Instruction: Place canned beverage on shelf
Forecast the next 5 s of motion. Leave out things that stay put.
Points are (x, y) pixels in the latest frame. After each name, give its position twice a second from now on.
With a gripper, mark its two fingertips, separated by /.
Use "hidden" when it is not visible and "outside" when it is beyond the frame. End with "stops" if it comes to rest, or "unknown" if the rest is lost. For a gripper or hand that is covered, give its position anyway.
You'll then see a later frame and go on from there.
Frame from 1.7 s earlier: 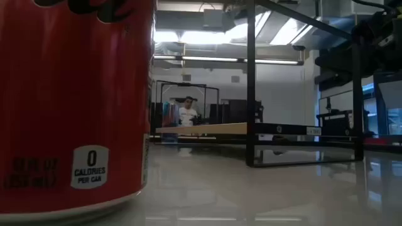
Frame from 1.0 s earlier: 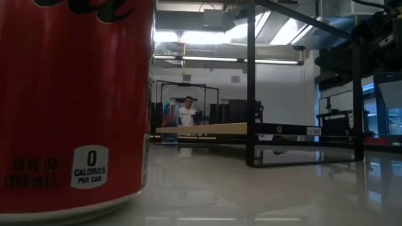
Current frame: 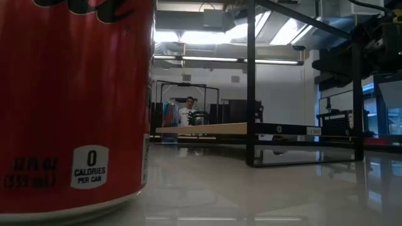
robot's right gripper: (311, 67)/(311, 67) (313, 63)/(313, 63) (320, 36)/(313, 47) outside/(315, 26) outside outside/(329, 13) outside/(366, 15) outside outside outside outside

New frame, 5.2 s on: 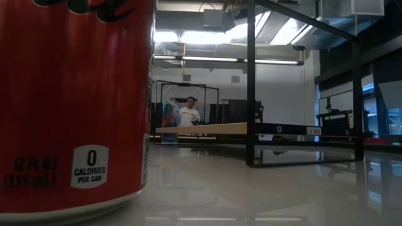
white Celsius can: hidden hidden hidden hidden hidden hidden (400, 97) (382, 100) (342, 92) (310, 76) (286, 58)
robot's right gripper: outside outside outside outside outside outside outside (376, 70)/(379, 75) (339, 72)/(343, 78) (301, 37)/(306, 46) (289, 30)/(291, 41)

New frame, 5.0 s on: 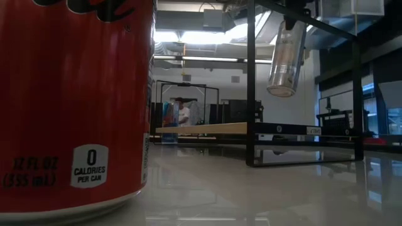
white Celsius can: (286, 58) (300, 54) (310, 70) (313, 79) (309, 78) stops
robot's left gripper: (115, 67)/(109, 56) (115, 67)/(109, 56) (115, 67)/(109, 56) (115, 67)/(109, 56) (115, 67)/(109, 56) (115, 67)/(109, 56) (115, 67)/(109, 56) (115, 67)/(109, 56) (115, 67)/(110, 56) (113, 50)/(112, 35) (129, 33)/(133, 19)
robot's right gripper: (289, 30)/(291, 41) (306, 21)/(303, 36) (311, 41)/(307, 53) (311, 46)/(306, 57) (306, 44)/(301, 56) (305, 43)/(300, 57) (308, 39)/(301, 59) (312, 35)/(303, 57) (306, 11)/(299, 38) outside/(282, 20) (278, 12)/(271, 24)

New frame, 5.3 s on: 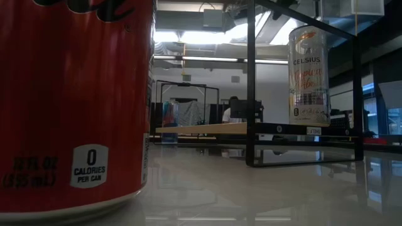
robot's left gripper: (145, 35)/(152, 25) (155, 42)/(161, 36) (151, 66)/(157, 63) (139, 91)/(142, 89) (140, 98)/(142, 94) (137, 104)/(139, 102) (135, 106)/(136, 105) (138, 111)/(139, 110) (135, 114)/(138, 114) (128, 114)/(138, 115) (121, 115)/(137, 115)
robot's right gripper: (281, 6)/(275, 20) outside/(276, 5) (289, 8)/(285, 25) (283, 33)/(280, 48) (279, 32)/(276, 48) stops

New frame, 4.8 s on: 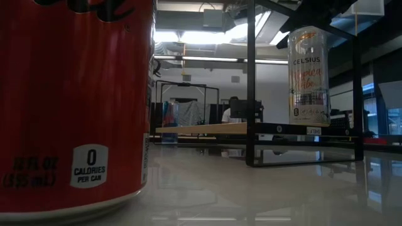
robot's left gripper: (125, 115)/(139, 114) (115, 115)/(132, 115) (115, 116)/(134, 116) (117, 117)/(137, 116) stops

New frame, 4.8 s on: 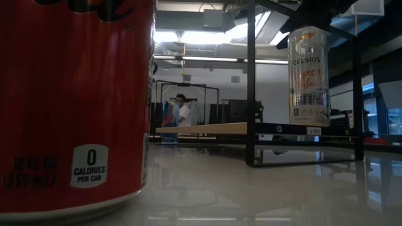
robot's left gripper: (118, 117)/(137, 115) (118, 117)/(136, 115) (117, 117)/(138, 115) (125, 113)/(141, 110) (130, 93)/(137, 91) (130, 92)/(132, 92) (134, 92)/(129, 93) (133, 92)/(126, 95) (131, 109)/(124, 110) stops

